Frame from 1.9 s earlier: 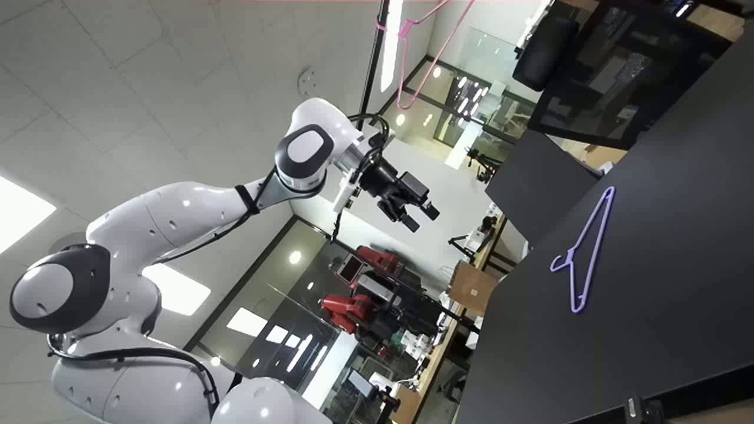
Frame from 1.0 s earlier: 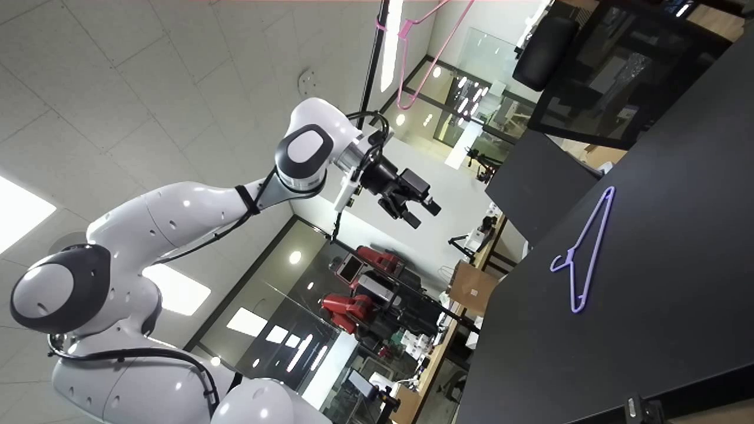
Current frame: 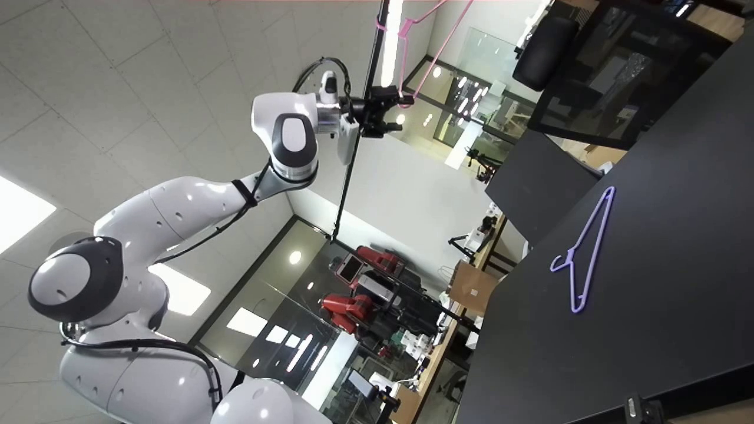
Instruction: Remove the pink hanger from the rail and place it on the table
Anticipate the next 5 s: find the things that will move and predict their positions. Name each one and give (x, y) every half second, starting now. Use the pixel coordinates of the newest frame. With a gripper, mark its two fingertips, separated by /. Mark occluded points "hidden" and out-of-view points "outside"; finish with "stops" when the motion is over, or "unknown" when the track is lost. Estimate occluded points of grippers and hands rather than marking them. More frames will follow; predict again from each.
pink hanger: (426, 39) (426, 39) (426, 39) (426, 39) (426, 38) (426, 40) (423, 40) (420, 42) (417, 46) (413, 51) (410, 58)
gripper: (412, 99)/(402, 125) (405, 69)/(397, 95) (396, 43)/(390, 71) (398, 18)/(395, 49) (409, 15)/(407, 32) (410, 25)/(410, 28) (407, 27)/(407, 29) (403, 29)/(403, 31) (400, 33)/(400, 35) (395, 38)/(395, 40) (393, 44)/(392, 46)

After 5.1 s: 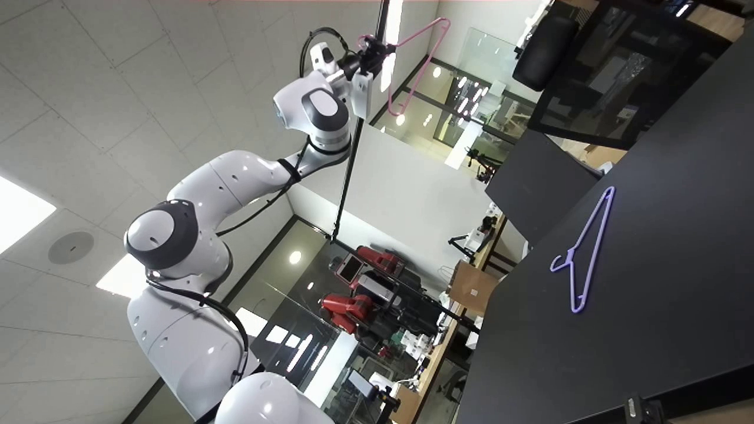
pink hanger: (409, 60) (450, 87) (491, 115) (519, 133) (522, 131) (543, 126) (568, 131) (568, 127) (567, 129) (571, 142) (580, 151)
gripper: (392, 46)/(392, 48) (412, 73)/(412, 75) (478, 104)/(477, 106) (503, 110)/(502, 112) (504, 110)/(503, 112) (525, 108)/(524, 110) (546, 115)/(545, 117) (547, 112)/(546, 114) (546, 114)/(545, 116) (549, 127)/(548, 129) (560, 134)/(559, 136)

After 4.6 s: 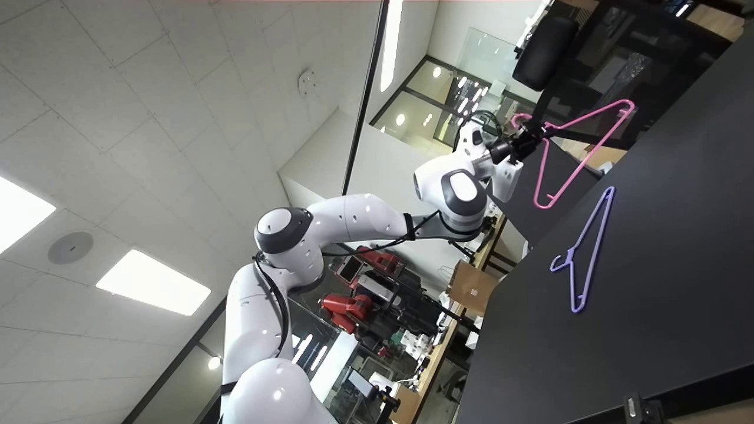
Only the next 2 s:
pink hanger: (573, 145) (582, 152) (600, 160) (622, 168) (643, 177)
gripper: (552, 130)/(551, 132) (562, 136)/(561, 138) (583, 151)/(582, 153) (596, 156)/(595, 158) (617, 174)/(614, 183)

